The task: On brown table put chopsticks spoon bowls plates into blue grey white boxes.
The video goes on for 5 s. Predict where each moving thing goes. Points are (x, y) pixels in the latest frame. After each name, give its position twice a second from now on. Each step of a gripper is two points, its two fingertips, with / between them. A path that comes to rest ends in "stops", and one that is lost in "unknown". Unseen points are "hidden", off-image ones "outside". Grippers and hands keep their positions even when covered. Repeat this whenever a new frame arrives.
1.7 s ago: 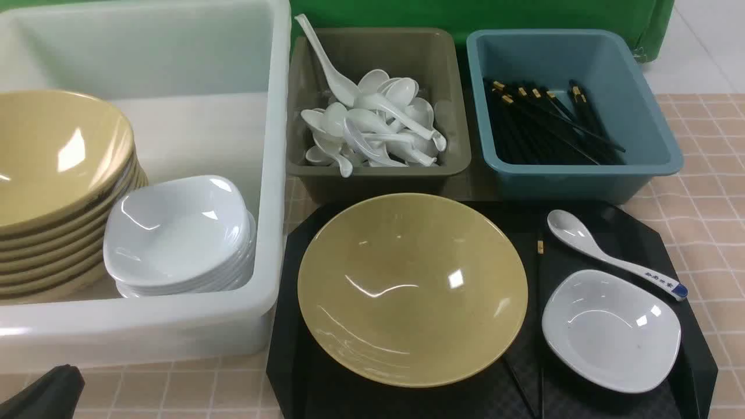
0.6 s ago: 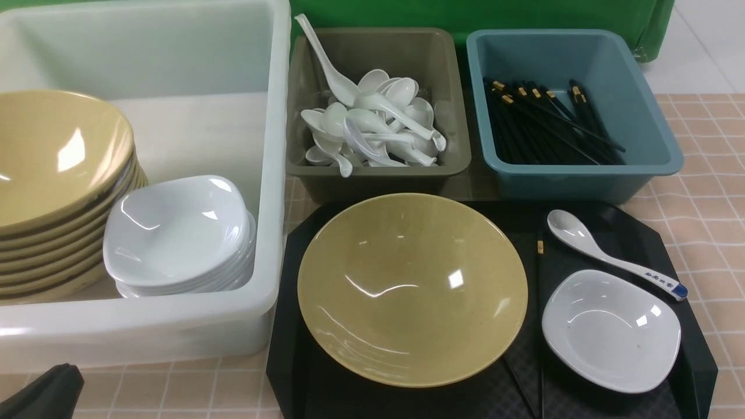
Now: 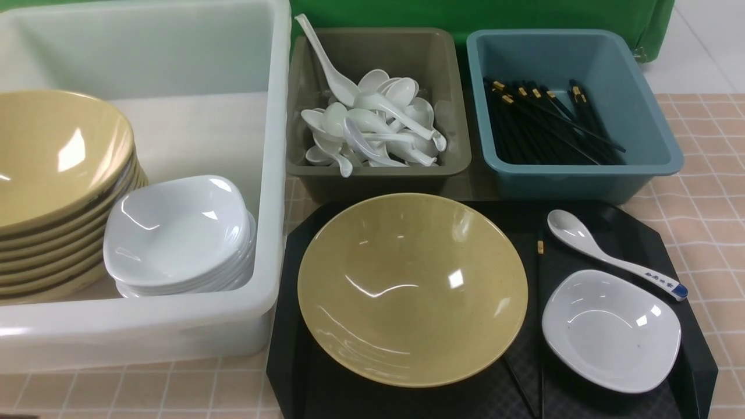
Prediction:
large tan bowl: (412, 290) (412, 290) (412, 290) (412, 290) (412, 290) (421, 291) (442, 296) (314, 47) (27, 103) (42, 151) (42, 151)
robot's left gripper: outside outside outside (375, 207)/(376, 208) (363, 186)/(372, 193) (337, 209)/(367, 237) (376, 213)/(378, 215) outside outside outside outside
robot's right gripper: outside outside outside outside (733, 336)/(737, 335) (736, 327)/(740, 325) (736, 326)/(741, 325) (733, 327)/(739, 325) (730, 327)/(737, 325) (715, 343)/(726, 341) (641, 317)/(678, 311)

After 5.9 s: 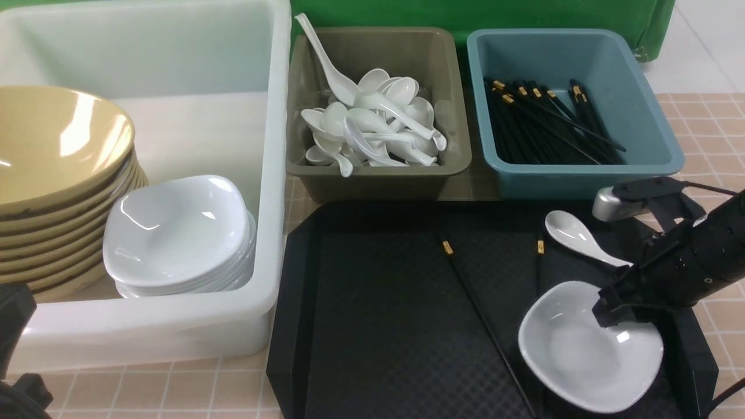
small white square dish: (590, 347) (421, 242) (253, 136) (173, 230) stops
white spoon with blue tip: (608, 254) (608, 254) (608, 254) (608, 254) (608, 254) (547, 178) (486, 102) (440, 87) (402, 113) (380, 128) (380, 128)
black chopstick with gold band: (488, 327) (473, 326) (458, 326) (458, 326) (458, 326) (458, 326) (458, 326) (458, 326) (458, 326) (467, 325) (502, 320)
black chopstick with gold band: (541, 326) (530, 323) (518, 320) (518, 320) (518, 320) (518, 320) (518, 320) (518, 320) (518, 320) (518, 320) (535, 320)
robot's left gripper: (16, 297)/(17, 297) (12, 287)/(12, 287) (14, 285)/(15, 285) (16, 287)/(16, 287) (13, 281)/(14, 281) (12, 280)/(13, 280) (22, 280)/(23, 280) stops
robot's right gripper: (598, 316)/(622, 309) (581, 217)/(586, 215) (316, 104)/(322, 104) (235, 196)/(260, 186) (524, 241)/(552, 218) (593, 268)/(621, 251) (555, 219)/(564, 216) (395, 63)/(419, 55) (479, 245)/(495, 240) (422, 349)/(424, 348) (530, 351)/(538, 345)

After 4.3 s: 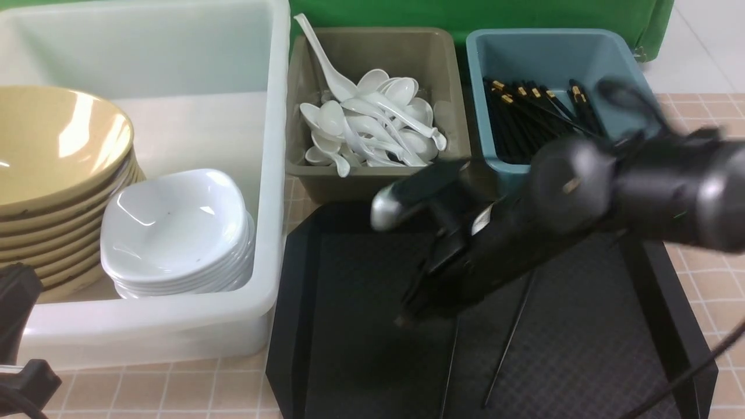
black chopstick with gold band: (458, 326) (485, 323) (519, 317) (520, 317) (524, 320) (524, 319) (527, 282) (542, 203) (556, 123) stops
black chopstick with gold band: (518, 320) (524, 320) (547, 320) (546, 320) (545, 323) (553, 317) (567, 304) (573, 299) (579, 294) (569, 199) (560, 104)
robot's right gripper: (416, 303)/(418, 302) (483, 345)/(487, 343) (539, 318)/(561, 300) (503, 317)/(531, 297) (518, 293)/(521, 290) (515, 293)/(520, 289) (505, 299)/(509, 295) (536, 29)/(543, 25) (552, 120)/(583, 110) (541, 278)/(556, 269) (513, 164)/(517, 160)

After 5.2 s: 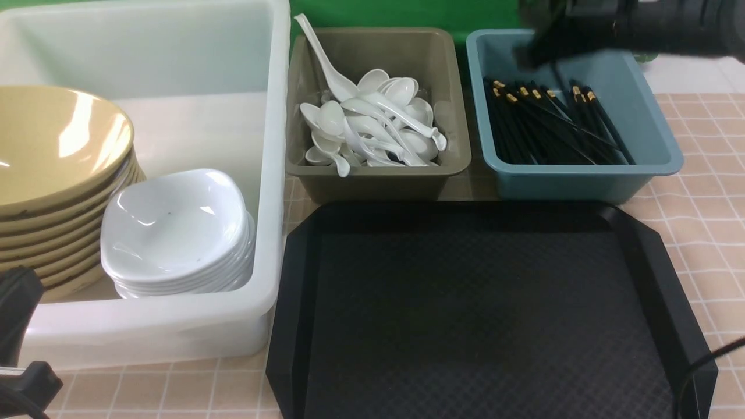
black chopstick with gold band: (556, 72) (540, 78) (542, 97) (544, 115) stops
robot's left gripper: (25, 280)/(26, 281) (23, 280)/(24, 280) (23, 280)/(24, 280) (23, 279)/(24, 279) (23, 279)/(23, 279) (23, 280)/(24, 280) (23, 280)/(24, 280) (16, 327)/(17, 327) (58, 377)/(58, 377) stops
robot's right gripper: (525, 11)/(532, 7) (557, 25)/(586, 13) (696, 138)/(700, 135) (687, 402)/(691, 399) outside outside stops

